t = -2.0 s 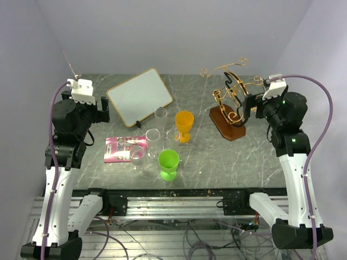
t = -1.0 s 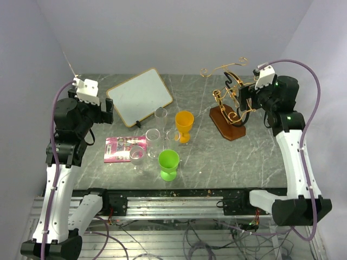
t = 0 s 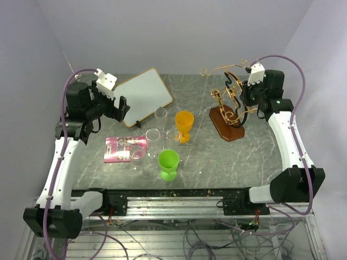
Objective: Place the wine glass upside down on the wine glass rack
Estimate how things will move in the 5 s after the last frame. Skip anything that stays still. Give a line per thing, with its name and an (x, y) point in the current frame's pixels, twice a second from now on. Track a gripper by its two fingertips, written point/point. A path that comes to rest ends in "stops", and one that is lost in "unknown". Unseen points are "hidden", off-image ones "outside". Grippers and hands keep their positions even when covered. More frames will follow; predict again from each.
clear champagne flute: (162, 124) (162, 124) (162, 124) (162, 124) (162, 124) (161, 123) (160, 113) (154, 72) (172, 48) (186, 55) (192, 56)
robot's left gripper: (113, 96)/(130, 107) (128, 96)/(142, 109) (152, 101)/(161, 116) (162, 107)/(166, 116) (162, 115)/(165, 121) (164, 121)/(164, 121) (164, 110)/(164, 110) (154, 75)/(154, 75) (166, 50)/(166, 50) (178, 58)/(178, 58) (180, 60)/(180, 60)
robot's right gripper: (241, 97)/(244, 96) (236, 103)/(240, 102) (233, 107)/(241, 105) (230, 109)/(246, 104) (231, 108)/(247, 103) (232, 108)/(248, 103) (235, 104)/(252, 99) (237, 84)/(256, 76) (216, 66)/(229, 59) (204, 62)/(211, 59) (205, 64)/(206, 64)

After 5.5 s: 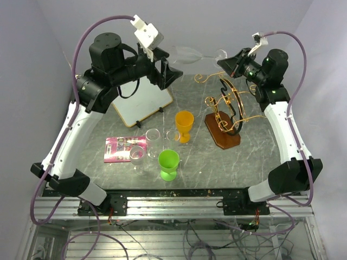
clear champagne flute: (198, 56) (195, 53) (195, 62) (196, 79) (196, 87) (196, 90) (194, 94) (190, 95) stops
robot's left gripper: (170, 56)/(184, 73) (142, 56)/(160, 77) (135, 61)/(152, 81) (132, 62)/(150, 82) (130, 63)/(148, 84) (130, 63)/(148, 84) (129, 63)/(147, 83) (128, 63)/(146, 83) (126, 63)/(144, 83) stops
robot's right gripper: (218, 62)/(219, 62) (226, 48)/(227, 48) (215, 55)/(216, 54) (212, 71)/(212, 70) (213, 67)/(213, 66) (212, 71)/(212, 70) (208, 74)/(208, 73) (203, 75)/(203, 75) stops

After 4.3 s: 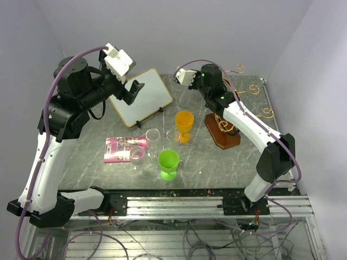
clear champagne flute: (189, 93) (190, 94) (192, 94) (193, 94) (195, 94) stops
robot's left gripper: (126, 64)/(144, 83) (125, 64)/(144, 84) (125, 65)/(144, 84) (124, 66)/(143, 85) (123, 67)/(141, 86) (123, 76)/(140, 94) (134, 102)/(146, 118) (161, 114)/(170, 126) (172, 126)/(178, 136) (173, 135)/(174, 137) (175, 132)/(175, 133)
robot's right gripper: (203, 72)/(203, 71) (203, 74)/(204, 72) (203, 76)/(204, 74) (204, 79)/(205, 76) (207, 80)/(209, 76) (212, 80)/(214, 75) (217, 81)/(225, 70) (233, 80)/(249, 66) (235, 82)/(251, 70) (234, 84)/(250, 71) (234, 85)/(249, 72)

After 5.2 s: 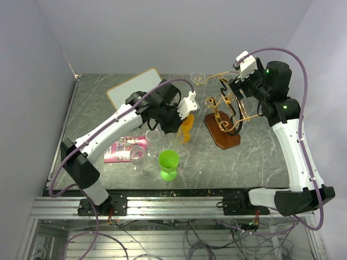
clear champagne flute: (177, 142) (176, 120) (167, 84) (166, 66) (169, 65) (169, 66) (174, 66) (191, 57) (225, 42) (250, 38) (265, 45)
robot's left gripper: (178, 131)/(178, 132) (178, 113)/(179, 114) (141, 74)/(142, 75) (147, 61)/(148, 62) (148, 59)/(149, 60) (149, 61)/(150, 61) (149, 64)/(154, 67) (141, 65)/(154, 73) (128, 71)/(145, 82) (124, 78)/(141, 91) (126, 80)/(142, 93)
robot's right gripper: (233, 85)/(248, 73) (227, 87)/(242, 73) (217, 80)/(229, 68) (201, 80)/(208, 70) (195, 74)/(201, 70) (195, 70)/(195, 69) (200, 66)/(200, 66) (218, 60)/(219, 60) (253, 47)/(254, 46) (281, 42)/(282, 42) (297, 46)/(298, 45)

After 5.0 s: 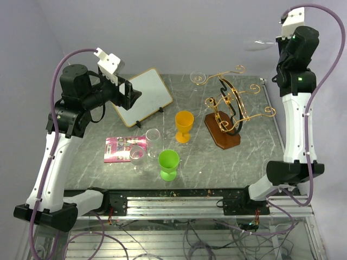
clear champagne flute: (265, 45) (268, 50) (250, 54) (236, 60) (229, 66) (229, 73) (230, 77) stops
robot's right gripper: (296, 46)/(298, 45) (291, 46)/(292, 45) (265, 41)/(266, 40) (247, 44)/(248, 43) (239, 52)/(240, 51) (238, 58)/(239, 57) (240, 62)/(241, 61) (243, 63)/(243, 62) (247, 63)/(247, 62) (246, 63)/(247, 63) (245, 61)/(245, 60)

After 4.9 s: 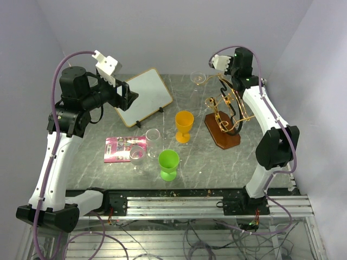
robot's left gripper: (123, 83)/(138, 94) (122, 83)/(138, 94) (122, 83)/(137, 95) (122, 84)/(138, 95) (123, 84)/(138, 95) (123, 86)/(138, 97) (129, 102)/(141, 114) (145, 114)/(153, 127) (149, 124)/(154, 134) (152, 131)/(153, 134) (154, 133)/(154, 133)
robot's right gripper: (245, 61)/(245, 60) (242, 62)/(242, 61) (239, 67)/(240, 65) (237, 72)/(238, 69) (234, 71)/(236, 67) (230, 68)/(232, 63) (224, 63)/(232, 53) (234, 73)/(250, 62) (236, 85)/(251, 75) stops

